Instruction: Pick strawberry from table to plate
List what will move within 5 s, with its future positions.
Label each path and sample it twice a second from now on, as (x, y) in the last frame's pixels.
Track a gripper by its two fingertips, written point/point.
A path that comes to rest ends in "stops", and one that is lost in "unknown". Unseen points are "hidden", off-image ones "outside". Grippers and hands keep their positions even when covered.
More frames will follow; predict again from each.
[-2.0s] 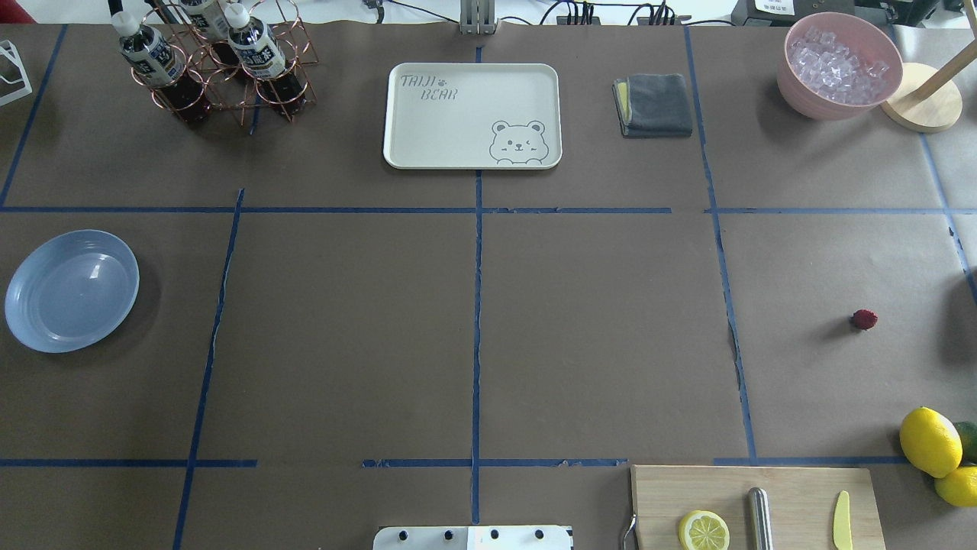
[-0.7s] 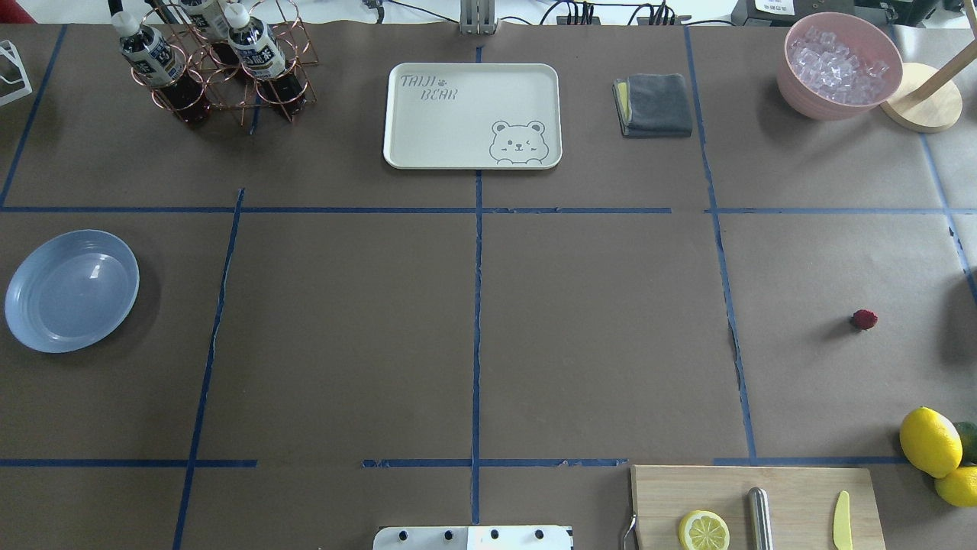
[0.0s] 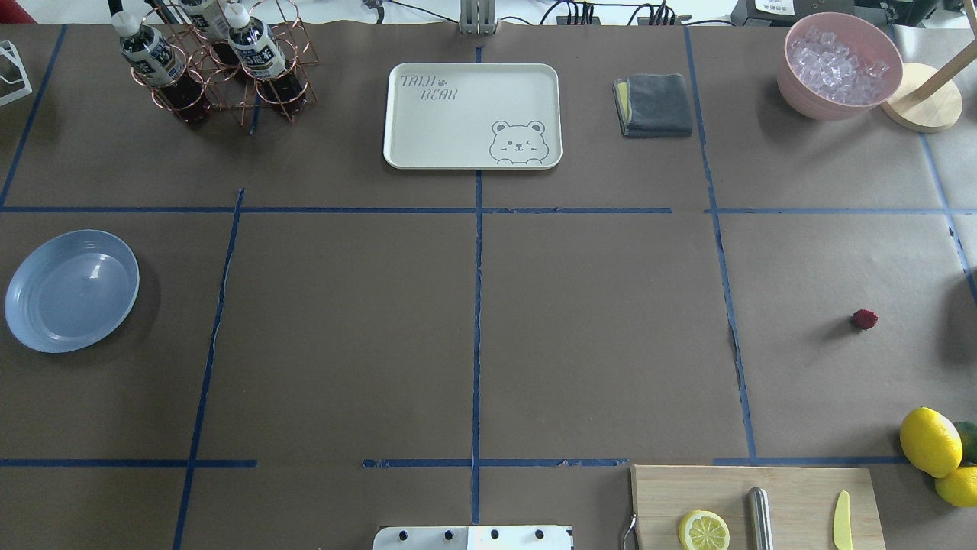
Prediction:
blue plate: (72, 290) (71, 293) (71, 296) (82, 293) (149, 268) (301, 252) (445, 301) (477, 320) stops
robot's left gripper: outside outside/(16, 259) (7, 269)/(38, 281) (33, 282)/(36, 283) (90, 250)/(92, 251) (246, 223)/(249, 223) (411, 290)/(413, 290) (419, 303)/(423, 304) (393, 290)/(422, 295) (247, 197)/(298, 219) outside/(29, 147)
robot's right gripper: outside outside outside outside outside outside outside outside outside outside (975, 217)/outside

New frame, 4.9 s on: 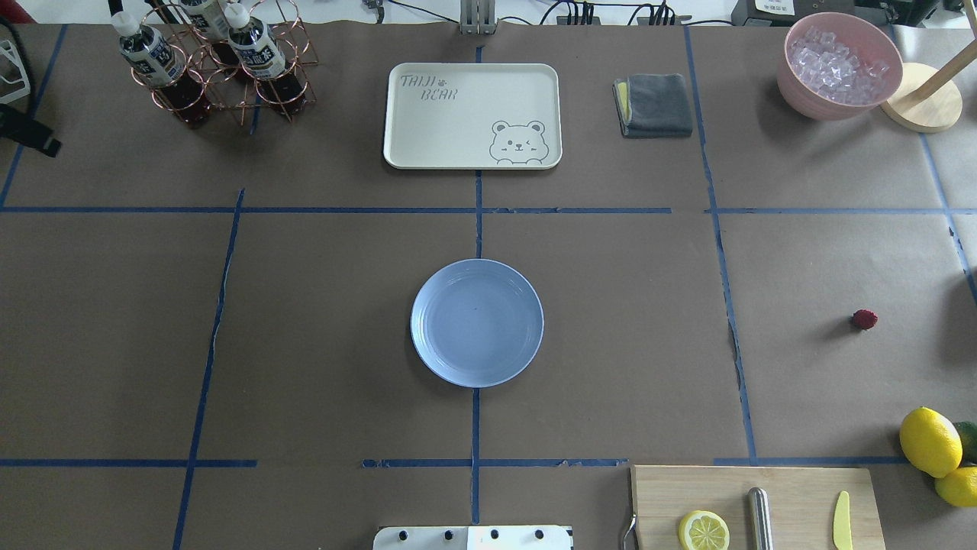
robot's left gripper: outside/(56, 152) outside outside outside outside outside outside outside stops
robot's right gripper: outside (887, 243)/(940, 232) (824, 290)/(875, 279) (830, 304)/(880, 292) (843, 320)/(883, 309) (837, 320)/(854, 315) (759, 278)/(776, 274) (592, 265)/(614, 264) (489, 282)/(511, 282) (461, 313)/(482, 313) (465, 329)/(487, 329)

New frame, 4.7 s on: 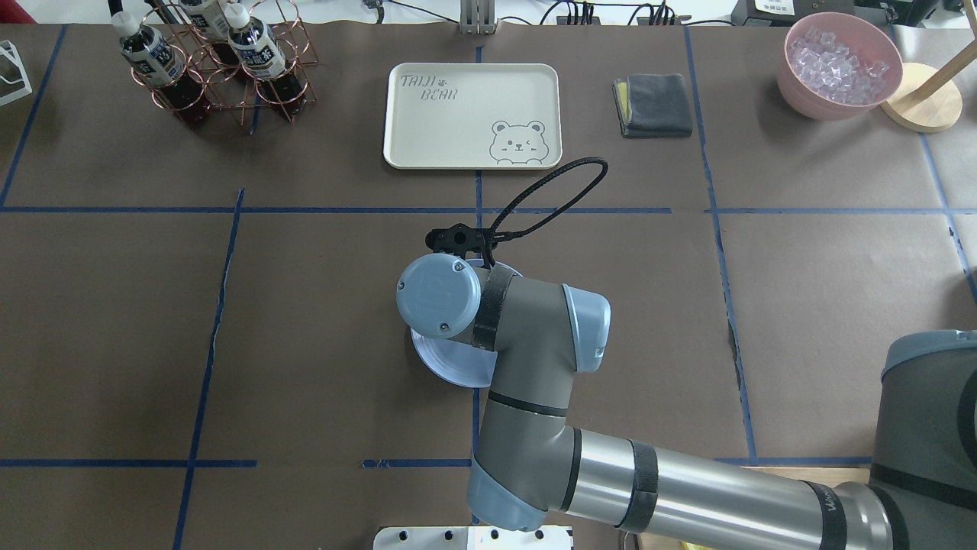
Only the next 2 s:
robot's right gripper: (463, 322)/(483, 322) (461, 330)/(488, 329) (487, 273)/(546, 269) (676, 204)/(734, 186) (899, 208)/(951, 181)

